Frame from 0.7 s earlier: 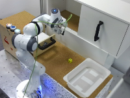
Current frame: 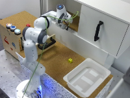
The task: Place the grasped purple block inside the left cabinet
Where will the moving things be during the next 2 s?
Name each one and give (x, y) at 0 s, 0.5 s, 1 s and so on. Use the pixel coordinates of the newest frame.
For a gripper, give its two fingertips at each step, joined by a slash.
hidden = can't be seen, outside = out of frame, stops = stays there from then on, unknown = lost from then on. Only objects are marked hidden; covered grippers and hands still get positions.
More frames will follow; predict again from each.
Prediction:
gripper: (67, 21)/(65, 20) (68, 21)/(64, 20) (61, 22)/(55, 20) (52, 23)/(45, 23) (42, 21)/(35, 21)

